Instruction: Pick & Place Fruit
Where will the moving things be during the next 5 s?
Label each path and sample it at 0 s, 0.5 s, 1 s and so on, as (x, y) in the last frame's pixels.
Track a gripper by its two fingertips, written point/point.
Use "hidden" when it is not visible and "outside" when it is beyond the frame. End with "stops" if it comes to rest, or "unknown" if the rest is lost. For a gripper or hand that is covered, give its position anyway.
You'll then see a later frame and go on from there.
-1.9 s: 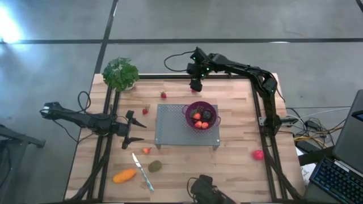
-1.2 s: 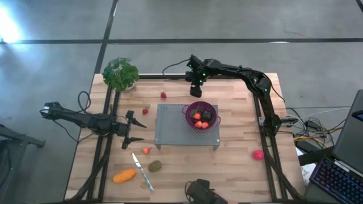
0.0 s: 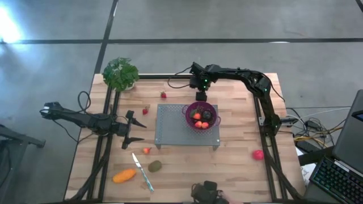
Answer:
dark pink strawberry: hidden hidden hidden hidden (196, 85) (198, 87) (202, 103) (202, 108) stops
robot's right gripper: (197, 97)/(198, 91) (200, 96)/(200, 90) (200, 95)/(200, 91) (199, 95)/(200, 91) (195, 88)/(195, 84) (197, 91)/(196, 86) (202, 109)/(201, 103) (201, 113)/(200, 108) (200, 112)/(199, 104) (216, 113)/(215, 110) (232, 116)/(232, 116)

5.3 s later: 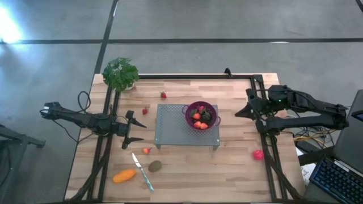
robot's left gripper: (147, 128)/(144, 139) (147, 128)/(144, 139) (147, 128)/(144, 139) (146, 125)/(144, 137) (138, 110)/(137, 122) (139, 102)/(143, 112) (135, 98)/(141, 108) (138, 99)/(142, 109) (137, 100)/(143, 108) (143, 104)/(146, 113) (143, 104)/(146, 113)
robot's right gripper: (235, 116)/(235, 116) (244, 117)/(244, 117) (249, 117)/(249, 117) stops

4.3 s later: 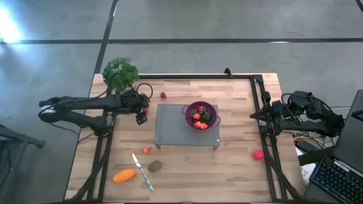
red strawberry: (145, 111) (145, 111) (145, 111) (145, 111) hidden hidden hidden hidden hidden (153, 95) (165, 91)
robot's left gripper: (140, 102)/(145, 111) (144, 104)/(147, 114) (144, 105)/(147, 114) (145, 106)/(148, 115) (145, 108)/(147, 114) (144, 109)/(146, 113) (144, 108)/(146, 113) (142, 106)/(145, 110) (140, 101)/(143, 104) (155, 90)/(157, 94) (168, 87)/(169, 92)

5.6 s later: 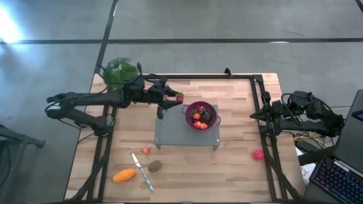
red strawberry: (180, 97) (189, 106) (192, 110) (193, 113) (192, 118) stops
robot's left gripper: (182, 94)/(182, 101) (192, 103)/(191, 109) (195, 107)/(194, 113) (193, 109)/(193, 115) (193, 107)/(193, 116) (182, 97)/(183, 107) (164, 99)/(166, 107) (159, 115)/(160, 122) (151, 129)/(153, 135) (145, 138)/(147, 144) (140, 143)/(143, 149)

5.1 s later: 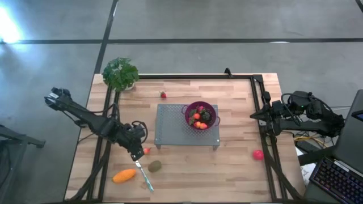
orange-red strawberry: (146, 151) (146, 151) (146, 151) (146, 151) (146, 151) hidden hidden hidden (141, 142) (140, 139) (144, 135)
robot's left gripper: (140, 143)/(143, 149) (141, 143)/(143, 149) (144, 144)/(145, 150) (144, 145)/(146, 151) (144, 145)/(145, 151) (146, 147)/(147, 153) (146, 147)/(147, 153) (144, 147)/(145, 151) (142, 143)/(144, 147) (141, 138)/(142, 142) (141, 134)/(142, 138)

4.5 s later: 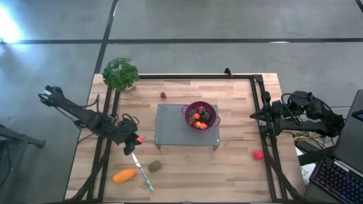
orange-red strawberry: (140, 139) (144, 135) (148, 130) (155, 129) (165, 125) (176, 122) (192, 122) (204, 122) (205, 122) (205, 121) (205, 119)
robot's left gripper: (141, 138)/(142, 142) (141, 134)/(142, 138) (148, 128)/(149, 132) (157, 126)/(157, 131) (165, 121)/(166, 126) (178, 119)/(179, 124) (196, 119)/(198, 125) (205, 118)/(206, 124) (206, 117)/(207, 122) (206, 117)/(207, 123) (206, 117)/(208, 127)
robot's right gripper: (249, 117)/(249, 117) (249, 116)/(249, 116) (249, 106)/(249, 106) (228, 107)/(228, 107) (217, 122)/(216, 114) (208, 129)/(206, 118) (205, 127)/(205, 118) (205, 127)/(205, 118) (205, 125)/(205, 120) stops

